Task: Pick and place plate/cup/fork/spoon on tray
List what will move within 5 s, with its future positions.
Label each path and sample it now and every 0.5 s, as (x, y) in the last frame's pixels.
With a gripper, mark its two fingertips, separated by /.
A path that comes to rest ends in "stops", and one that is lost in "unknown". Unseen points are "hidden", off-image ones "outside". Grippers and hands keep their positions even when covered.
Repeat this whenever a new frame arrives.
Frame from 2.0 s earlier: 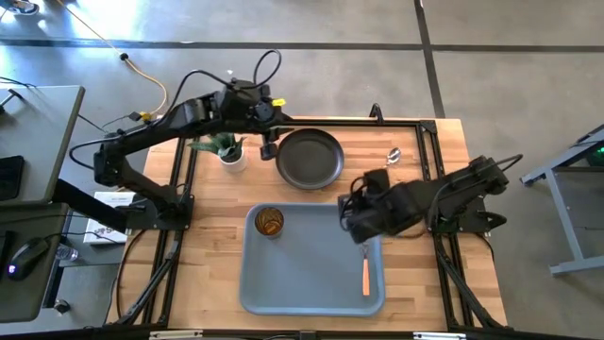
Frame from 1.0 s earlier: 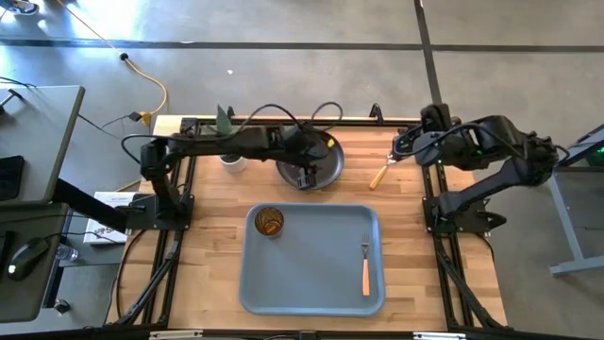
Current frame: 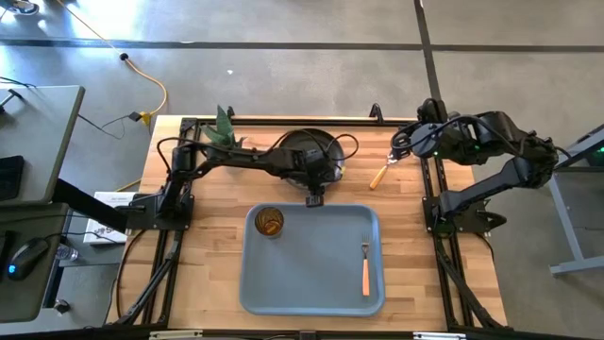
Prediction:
dark round plate: (310, 159) (310, 159) (310, 159) (310, 159) (313, 160) (316, 161) (321, 168) (328, 183) (329, 202) (328, 222) (324, 241)
robot's left gripper: (323, 180)/(324, 189) (320, 182)/(321, 191) (319, 182)/(320, 190) (319, 183)/(320, 189) (320, 185)/(320, 185) (321, 185)/(321, 186) (325, 193)/(325, 193) (329, 207)/(329, 207) (322, 220)/(322, 220) (318, 249)/(318, 249) (309, 275)/(309, 275)
robot's right gripper: (399, 129)/(408, 126) (399, 129)/(408, 126) (399, 129)/(408, 126) (399, 129)/(408, 126) (399, 129)/(408, 126) (399, 129)/(408, 126) (400, 128)/(408, 125) (399, 129)/(408, 126) (398, 132)/(406, 129) (395, 139)/(403, 137) (394, 143)/(402, 141)

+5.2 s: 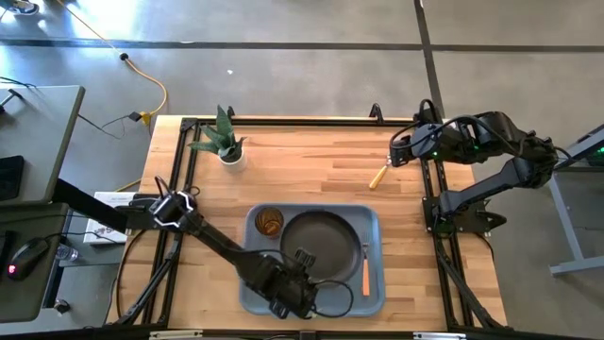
dark round plate: (321, 249) (311, 261) (311, 261) stops
robot's left gripper: (306, 283)/(306, 283) (298, 296)/(298, 296) (297, 296)/(297, 296) (296, 298)/(296, 299) (296, 298)/(293, 303) (296, 294)/(294, 299) (300, 254)/(298, 259) (283, 213)/(282, 218) (252, 185)/(252, 190) (234, 174)/(236, 179) (222, 155)/(225, 159)
robot's right gripper: (394, 145)/(402, 142) (393, 152)/(400, 149) (388, 154)/(396, 151) (388, 154)/(396, 151) (388, 155)/(395, 152) (388, 156)/(395, 154) (388, 158)/(395, 156) (383, 161)/(391, 159) (386, 175)/(394, 173) (388, 178)/(396, 179) (381, 176)/(388, 178)

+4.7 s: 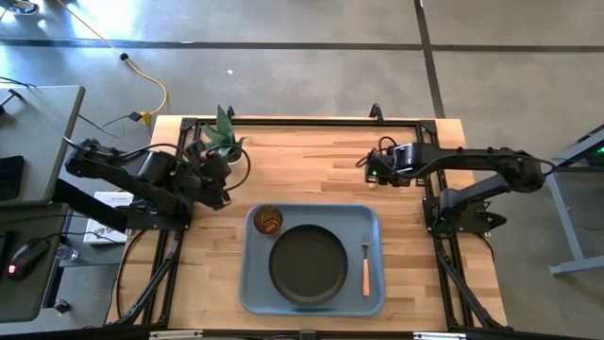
spoon with yellow handle: (385, 168) (385, 168) (385, 168) (385, 168) (384, 168) (380, 163) (366, 162) (361, 188) (364, 216) (367, 239) (356, 257)
robot's left gripper: (229, 167)/(231, 171) (219, 149)/(222, 153) (216, 144)/(219, 148) (215, 142)/(219, 146) (215, 142)/(218, 146) (216, 146)/(219, 150) stops
robot's right gripper: (384, 179)/(392, 180) (377, 174)/(384, 177) (379, 169)/(385, 173) (376, 172)/(382, 176) (380, 174)/(382, 175) (377, 170)/(378, 170) (362, 169)/(363, 169) (356, 192)/(357, 192) (365, 224)/(366, 224) (367, 247)/(369, 247) (354, 263)/(356, 263)

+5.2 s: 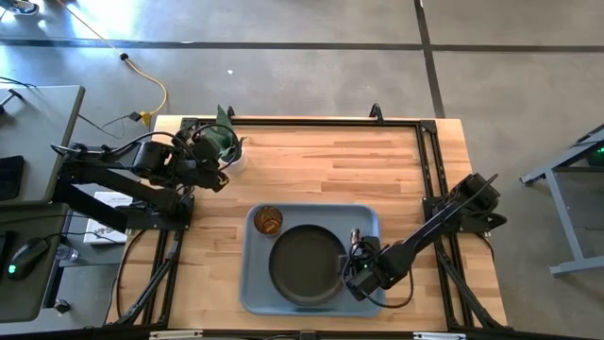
robot's left gripper: (217, 149)/(221, 153) (217, 149)/(221, 153) (217, 149)/(221, 153) (217, 149)/(221, 153) (217, 149)/(221, 153) (217, 150)/(221, 153) (220, 163)/(222, 167) (238, 180)/(239, 184) (248, 197)/(248, 201) (243, 198)/(243, 201) (241, 197)/(241, 201)
robot's right gripper: (354, 266)/(355, 266) (355, 273)/(356, 273) (354, 271)/(357, 272) (354, 270)/(358, 270) (353, 270)/(360, 270) (353, 270)/(360, 270) (351, 251)/(358, 251) (367, 210)/(374, 208) (375, 193)/(382, 192) (382, 180)/(389, 179) (394, 164)/(400, 162)

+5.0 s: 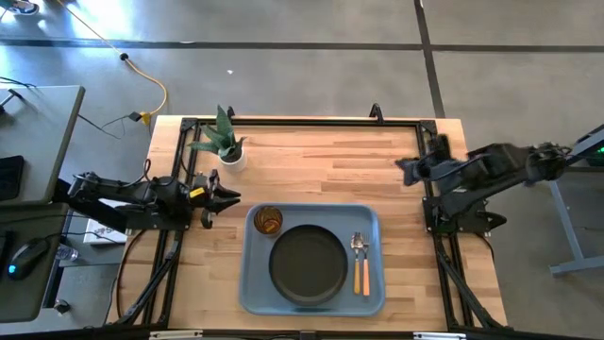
robot's right gripper: (394, 164)/(400, 162) (430, 136)/(433, 133) (430, 187)/(425, 179) (397, 213)/(393, 206) (386, 221)/(383, 214) stops

